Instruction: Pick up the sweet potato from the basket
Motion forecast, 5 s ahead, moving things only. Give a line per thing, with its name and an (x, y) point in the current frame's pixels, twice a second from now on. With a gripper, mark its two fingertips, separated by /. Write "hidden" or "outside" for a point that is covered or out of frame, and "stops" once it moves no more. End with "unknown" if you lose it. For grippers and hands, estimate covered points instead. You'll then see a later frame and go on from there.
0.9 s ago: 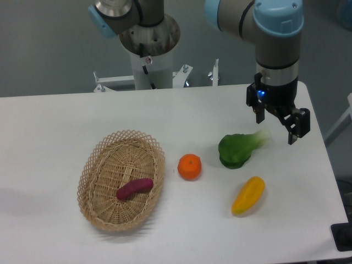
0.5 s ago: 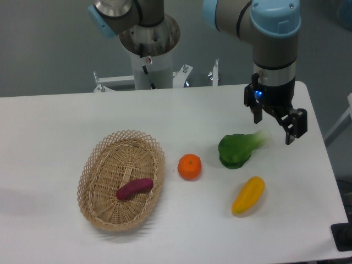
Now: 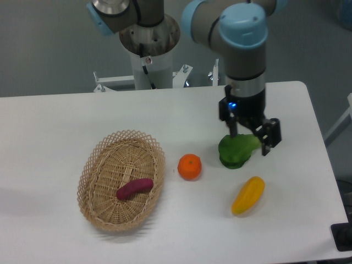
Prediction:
purple sweet potato: (135, 188) (135, 188) (135, 188) (135, 188) (135, 188) (135, 188) (135, 188) (135, 188) (147, 193) (176, 199) (231, 182)
gripper: (263, 153)/(234, 136) (220, 171)/(188, 159) (171, 193)/(145, 176) (148, 197)/(130, 175) (136, 196)/(120, 173) (136, 197)/(118, 175) (134, 200)/(118, 180) (131, 196)/(124, 188) (132, 202)/(125, 195) (172, 212)/(162, 205) (232, 193)/(221, 186)

